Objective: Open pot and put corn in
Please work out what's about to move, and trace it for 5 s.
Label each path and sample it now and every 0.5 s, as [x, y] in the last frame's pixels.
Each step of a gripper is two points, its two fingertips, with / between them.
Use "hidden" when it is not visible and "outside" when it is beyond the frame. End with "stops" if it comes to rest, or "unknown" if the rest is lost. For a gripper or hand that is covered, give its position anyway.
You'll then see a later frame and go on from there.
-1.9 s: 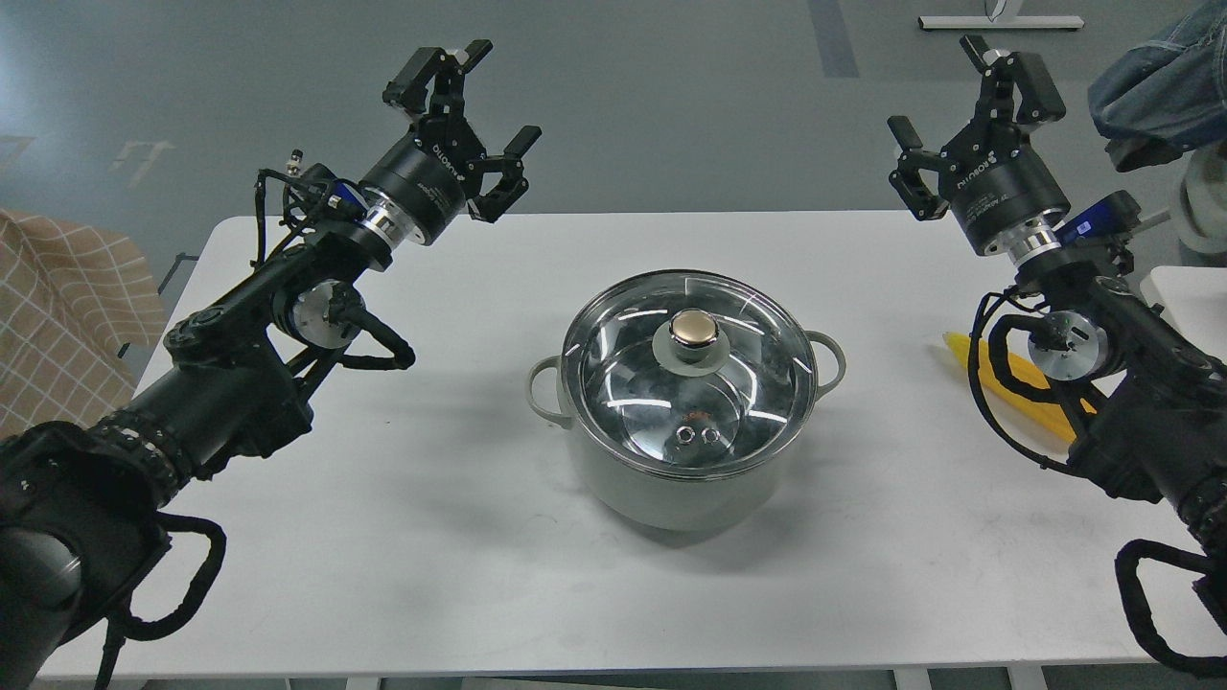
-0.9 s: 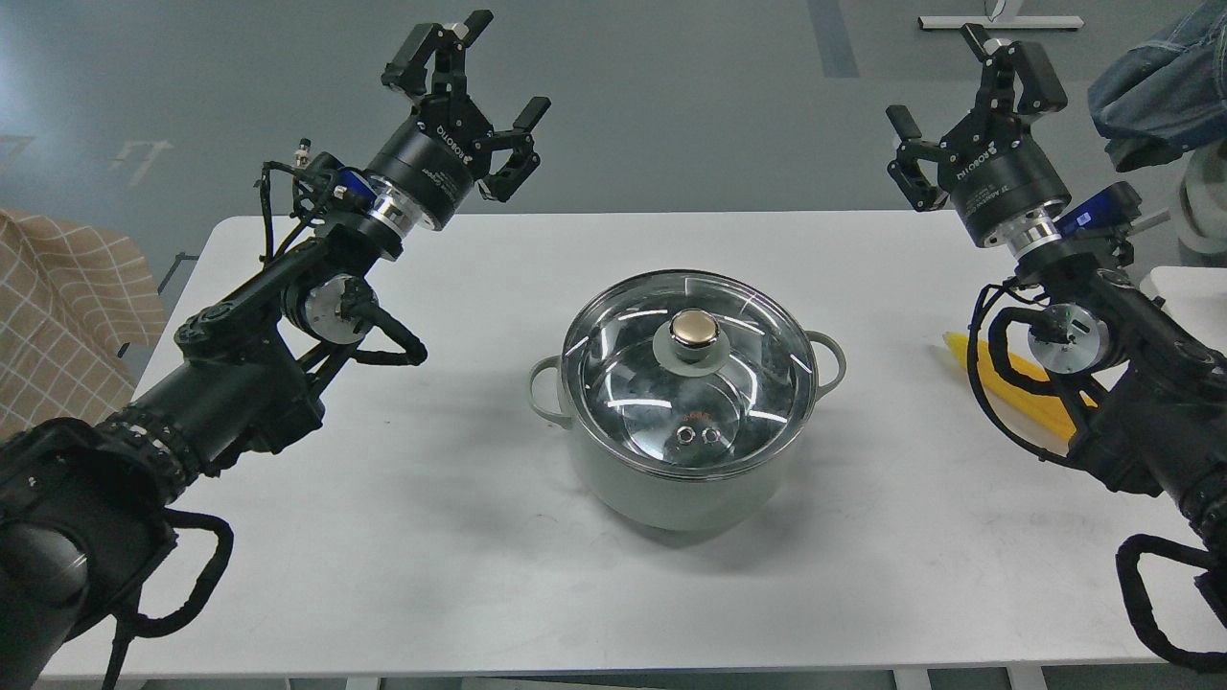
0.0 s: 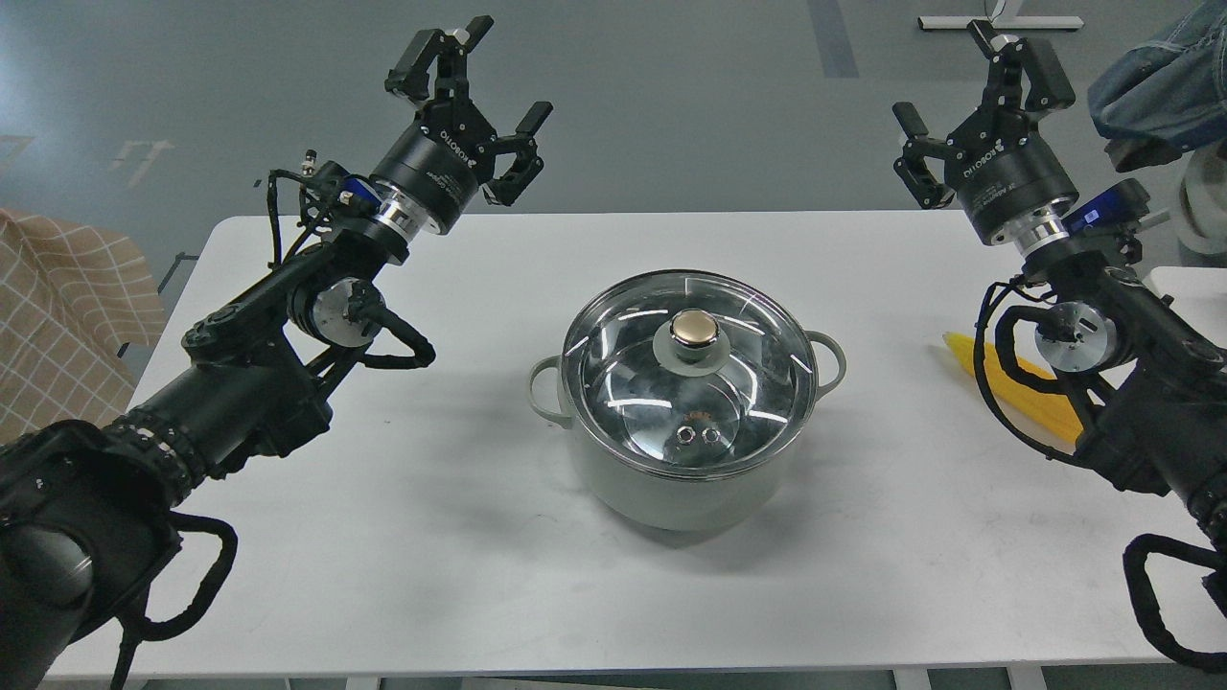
glass pot lid with brass knob: [688, 368] [688, 368] [688, 368] [688, 368] [688, 368] [688, 368] [687, 362] [707, 356] [598, 283] [434, 290] [367, 351]
robot's left gripper: [483, 27]/[541, 104] [491, 30]/[543, 107] outside/[537, 78] [745, 6]/[714, 49] [815, 286]/[770, 213] [752, 348]/[715, 282] [717, 344]/[694, 307] [736, 329]/[729, 315] [627, 239]/[619, 225] [436, 250]/[426, 239] [359, 323]/[346, 314]
robot's right gripper: [967, 30]/[897, 106] [966, 35]/[896, 111] [997, 31]/[926, 107] [1044, 38]/[971, 115] [1036, 50]/[965, 125] [1027, 60]/[957, 135] [1024, 62]/[955, 137] [1023, 68]/[955, 141] [1023, 73]/[955, 146] [1023, 83]/[956, 156] [1021, 90]/[954, 162]

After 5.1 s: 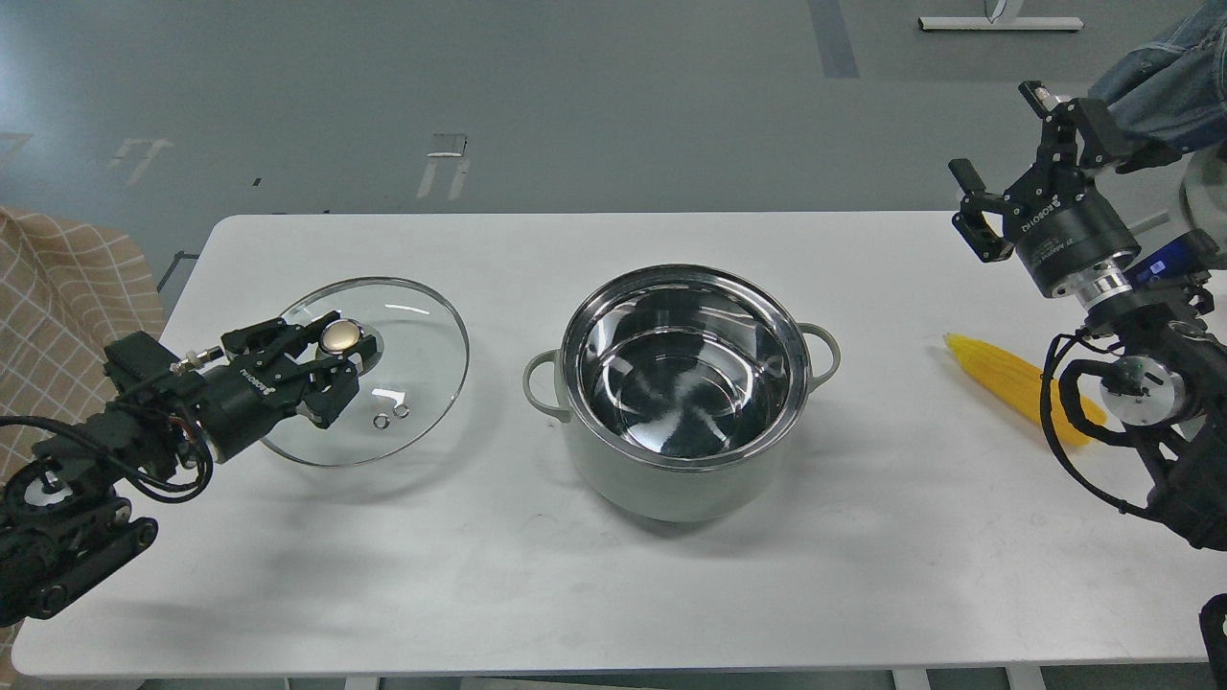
glass pot lid with brass knob: [359, 368] [347, 410] stops
yellow corn cob: [1028, 389] [1028, 389] [1028, 389] [1028, 389] [1028, 389] [1028, 389] [1028, 387] [1029, 382] [943, 308] [811, 249] [709, 306]
robot's left gripper: [365, 334]/[352, 326] [359, 381]/[339, 370] [368, 395]/[321, 369] [364, 333]/[305, 309] [350, 93]/[321, 128] outside/[358, 45] outside/[378, 44] outside/[383, 51] outside/[389, 55] stops
robot's right gripper: [1020, 92]/[953, 163] [1018, 95]/[952, 166] [1016, 95]/[951, 167] [1017, 94]/[955, 166] [960, 184]/[997, 220] [1001, 351]/[1069, 324] [1016, 401]/[1079, 367] [1038, 404]/[1042, 402] [979, 298]/[980, 297] [831, 280]/[832, 278] [729, 347]/[733, 340]

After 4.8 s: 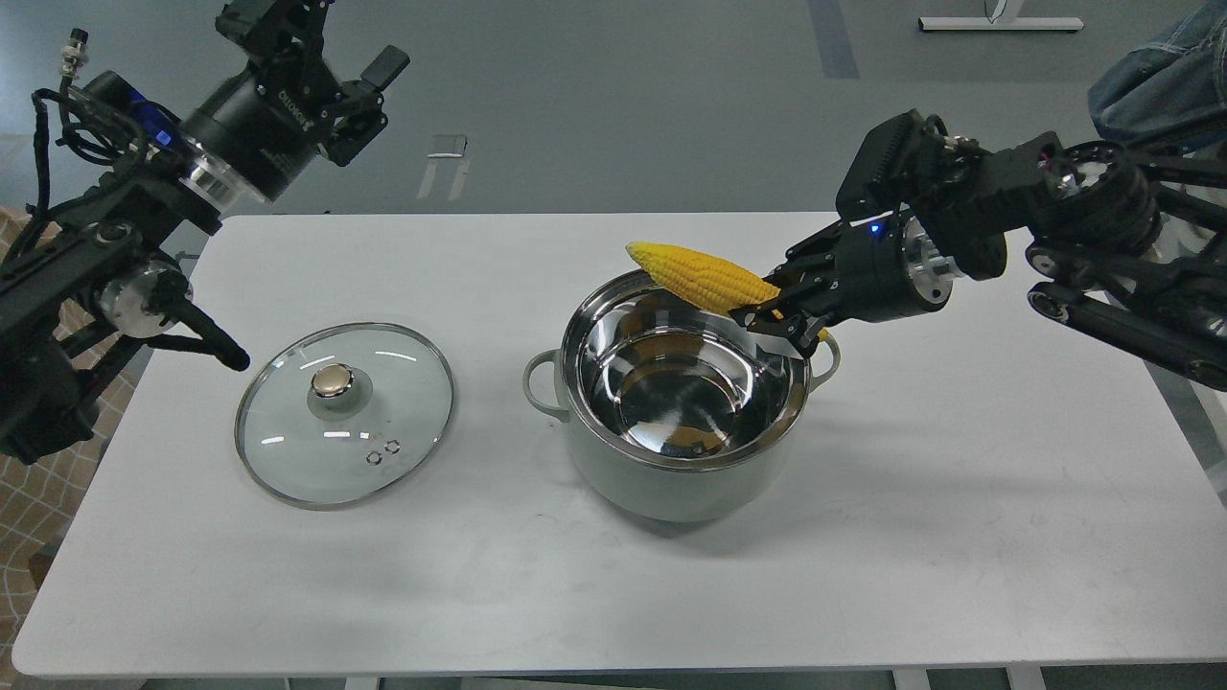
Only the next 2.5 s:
yellow corn cob: [721, 288] [687, 339] [684, 368] [678, 387] stops
robot's left gripper: outside/[397, 51] outside/[402, 53] outside/[404, 56] outside/[404, 59] outside/[415, 80] unknown
robot's right gripper: [745, 324]/[747, 319] [710, 375]/[720, 357] [710, 406]/[737, 354] [693, 356]/[731, 302] [766, 65]/[796, 114] unknown

